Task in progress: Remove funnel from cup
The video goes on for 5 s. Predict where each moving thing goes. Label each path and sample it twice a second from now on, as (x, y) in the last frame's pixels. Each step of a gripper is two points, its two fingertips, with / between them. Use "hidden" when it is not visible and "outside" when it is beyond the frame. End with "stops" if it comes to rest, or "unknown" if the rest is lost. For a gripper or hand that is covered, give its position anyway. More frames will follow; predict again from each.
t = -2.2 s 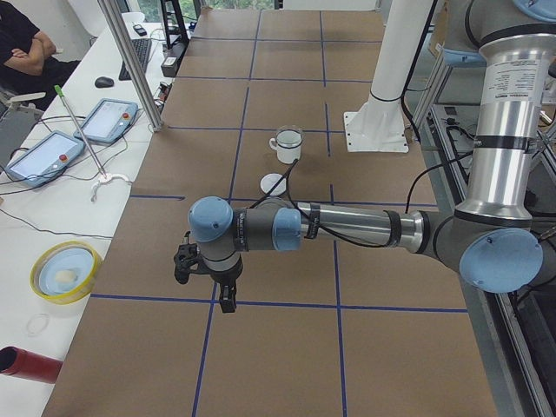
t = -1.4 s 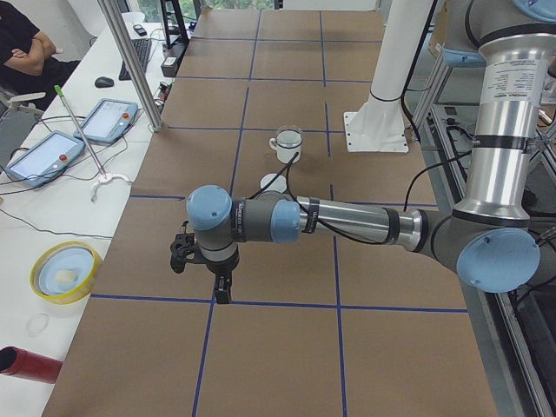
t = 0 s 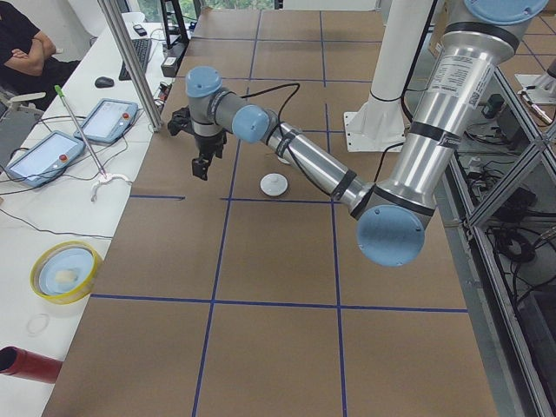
clear glass funnel: hidden (289, 136) (289, 136) (289, 136) (289, 136) (289, 136) (289, 136) (290, 135) (291, 132) (284, 120) (261, 108)
robot's left gripper: (202, 183)/(217, 163) (233, 143)/(242, 124) (254, 132)/(259, 114) (279, 129)/(280, 113) (290, 127)/(290, 113) (292, 134)/(291, 121) (291, 136)/(291, 128) (291, 132)/(291, 129) (291, 127)/(291, 126) (287, 114)/(287, 113) (266, 99)/(266, 98)

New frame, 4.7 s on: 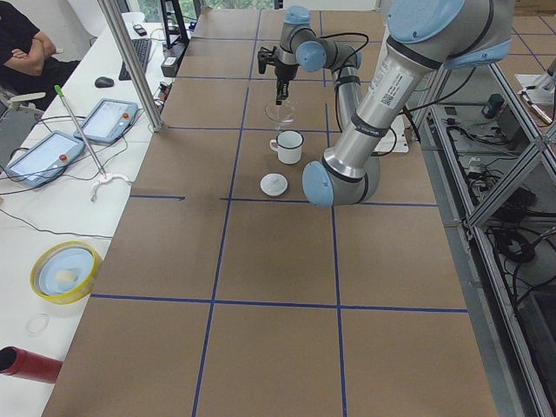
clear glass funnel: (280, 113) (247, 104) (227, 126) (209, 152) (206, 165) (209, 170) stops
robot's left gripper: (280, 107)/(280, 106) (249, 95)/(248, 94) (208, 106)/(208, 105) (194, 137)/(194, 136) (203, 156)/(202, 155) (205, 161)/(204, 159) (208, 166)/(203, 154) (213, 163)/(207, 142) (227, 163)/(223, 144) (249, 165)/(248, 149) (258, 178)/(260, 161)

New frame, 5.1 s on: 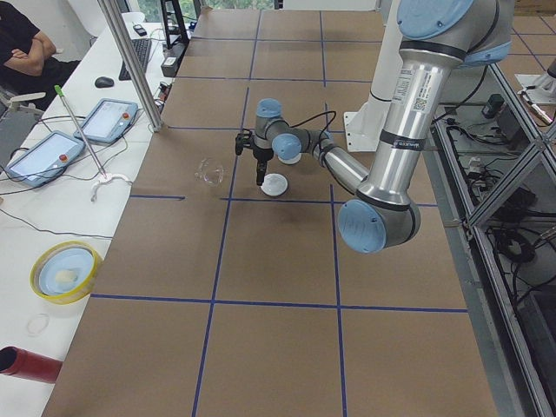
white round lid: (274, 184) (274, 184) (274, 184) (274, 184) (274, 183) (274, 181) (274, 178) (275, 157) (277, 138) (281, 136) (286, 134)
robot's left gripper: (259, 183)/(262, 166) (262, 188)/(264, 172) (267, 187)/(270, 171) (273, 186)/(276, 171) (274, 186)/(276, 177) (273, 184)/(274, 177) (274, 178)/(275, 172) (273, 155)/(274, 149) (281, 134)/(280, 129) (287, 129)/(286, 124) (288, 130)/(287, 125)

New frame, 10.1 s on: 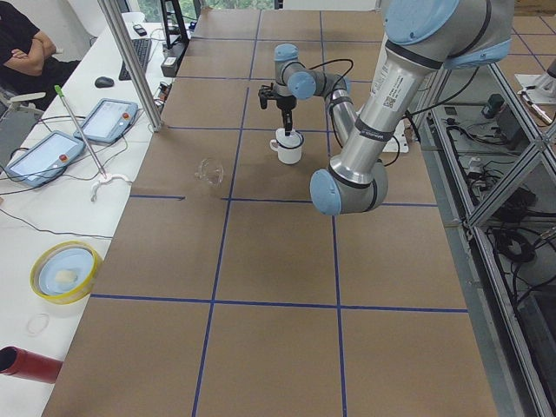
robot's left gripper: (288, 136)/(287, 130) (289, 137)/(287, 126) (287, 137)/(285, 123) (285, 137)/(284, 122) (284, 139)/(283, 124) (278, 139)/(277, 124) (238, 146)/(243, 130) (196, 188)/(209, 169) (181, 274)/(199, 249) (199, 310)/(216, 281) (225, 310)/(236, 279)

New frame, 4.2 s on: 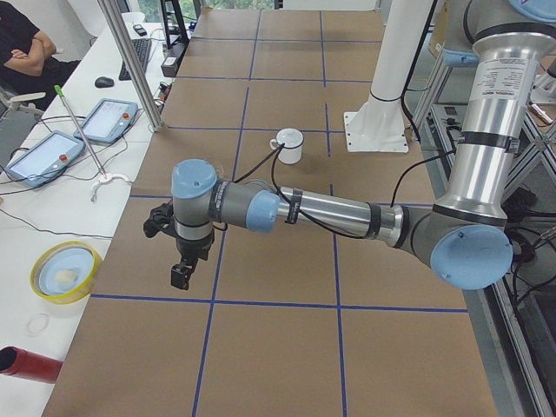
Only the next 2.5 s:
robot's left gripper: (186, 290)/(204, 264) (207, 313)/(222, 283) (228, 309)/(238, 277) (231, 310)/(240, 278) stops

